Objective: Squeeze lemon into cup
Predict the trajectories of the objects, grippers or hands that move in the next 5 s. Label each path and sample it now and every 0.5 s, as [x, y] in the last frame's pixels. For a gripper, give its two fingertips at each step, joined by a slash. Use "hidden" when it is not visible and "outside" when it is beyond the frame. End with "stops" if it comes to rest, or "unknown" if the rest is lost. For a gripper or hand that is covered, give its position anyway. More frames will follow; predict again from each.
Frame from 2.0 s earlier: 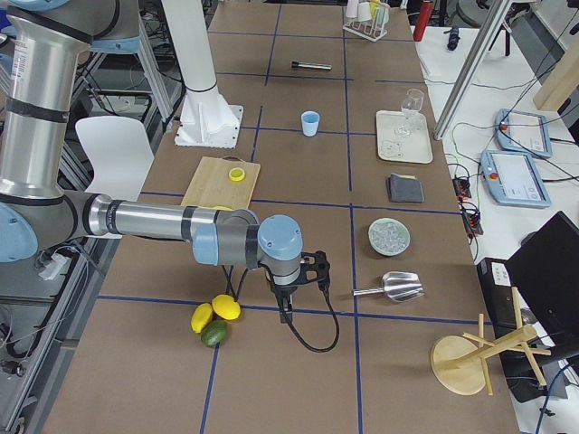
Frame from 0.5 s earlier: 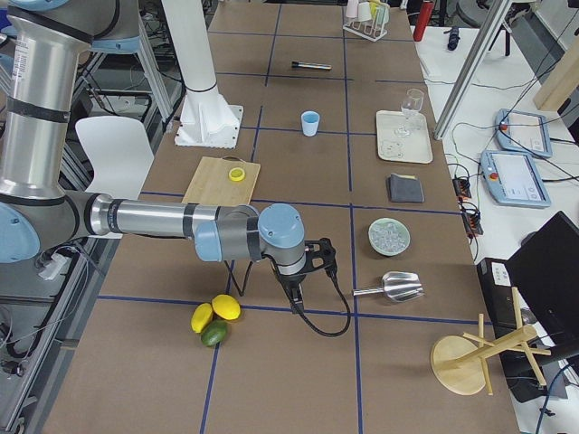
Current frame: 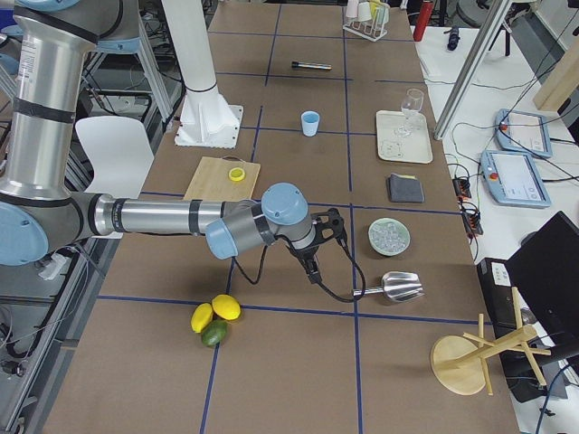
robot's right gripper: [308, 248]/[317, 278] [310, 228]/[320, 253] [297, 185]/[303, 207] [275, 167]/[276, 187] [253, 163]/[252, 181] [242, 164]/[241, 181] [240, 166]/[239, 183] [239, 166]/[239, 183] [239, 168]/[238, 184] [240, 171]/[239, 182] [241, 165]/[241, 177]

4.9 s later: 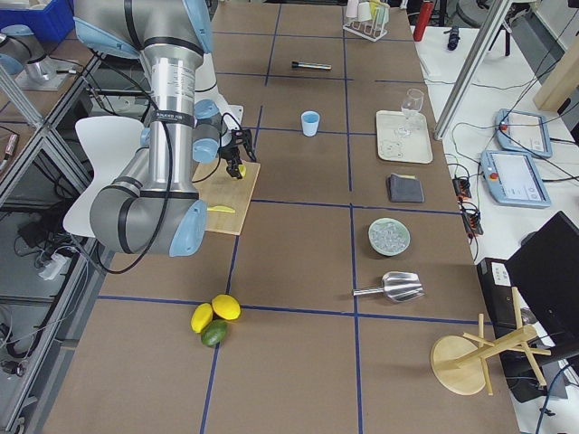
lemon slice: [239, 170] [241, 163] [261, 137] [283, 110] [301, 103] [310, 104] hidden hidden hidden hidden hidden
lemon slice: [239, 172] [241, 165] [246, 161] [251, 156] hidden hidden hidden hidden hidden [252, 156] [252, 156]
robot's right gripper: [241, 167]/[241, 178] [244, 156]/[243, 167] [258, 135]/[257, 143] [285, 112]/[284, 119] [306, 105]/[305, 111] [313, 107]/[312, 112] [313, 112]/[313, 117] [313, 105]/[312, 117] [316, 103]/[316, 117] [334, 121]/[339, 136] [346, 155]/[355, 172]

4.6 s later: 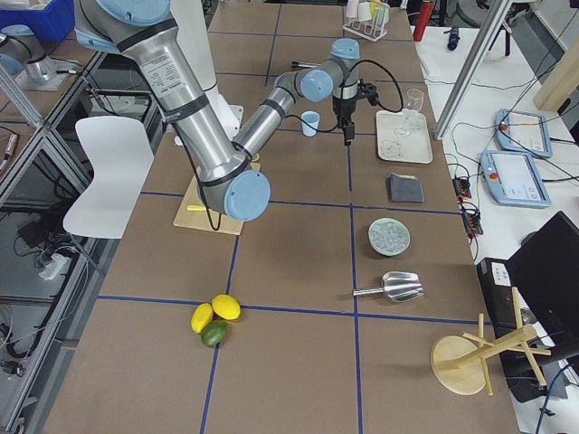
steel muddler with black tip: [311, 65] [311, 65] [311, 65] [311, 65] [311, 65] [311, 65] [311, 65] [311, 66] [311, 66] [317, 63] [324, 60]
robot's left gripper: outside outside outside [349, 11]/[337, 17] [337, 37]/[328, 44] [329, 53]/[324, 60] [325, 61]/[322, 67] [323, 65]/[320, 72] [322, 68]/[321, 72] [322, 67]/[321, 70] [331, 62]/[329, 65]
robot's right gripper: [339, 129]/[346, 145] [346, 169]/[356, 188] [331, 242]/[337, 269] [307, 278]/[309, 311] [302, 289]/[302, 323] stops

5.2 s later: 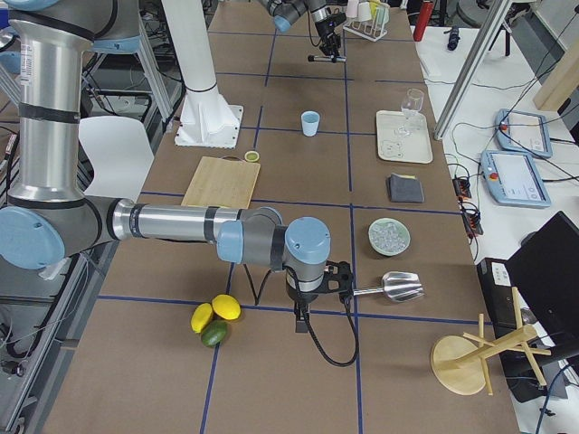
steel muddler with black tip: [327, 59] [334, 58] [337, 63] [333, 69] [316, 87] [313, 96] [315, 96] [315, 95] [316, 94] [321, 93] [328, 91]
robot's left gripper: [338, 61]/[335, 63] [347, 56]/[342, 58] [345, 58]/[339, 59] [326, 74]/[320, 76] [316, 85]/[309, 87] [319, 85]/[312, 87] [320, 95]/[314, 97] [318, 102]/[312, 104] [321, 89]/[315, 91] [329, 79]/[323, 81] [340, 85]/[335, 88]

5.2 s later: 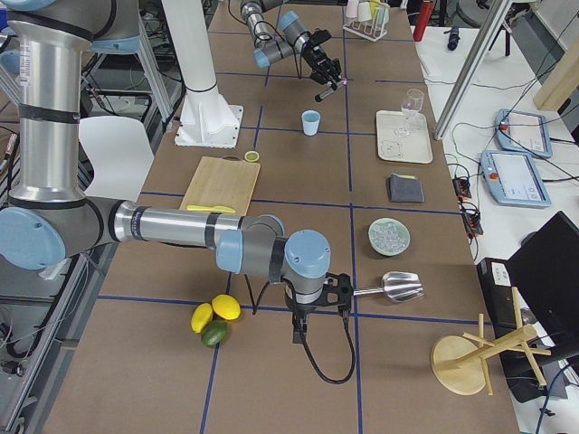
steel muddler with black tip: [330, 90] [335, 81] [333, 68] [330, 54] [325, 57] [320, 60] [317, 62] stops
robot's left gripper: [341, 88]/[337, 91] [347, 86]/[343, 89] [348, 69]/[344, 73] [341, 58]/[339, 61] [332, 56]/[331, 60] [329, 58]/[328, 61] [327, 63]/[327, 67] [329, 56]/[326, 66] [342, 24]/[336, 35] outside outside
robot's right gripper: [300, 301]/[298, 335] [299, 302]/[298, 336] [301, 311]/[300, 346] [303, 313]/[302, 348] stops

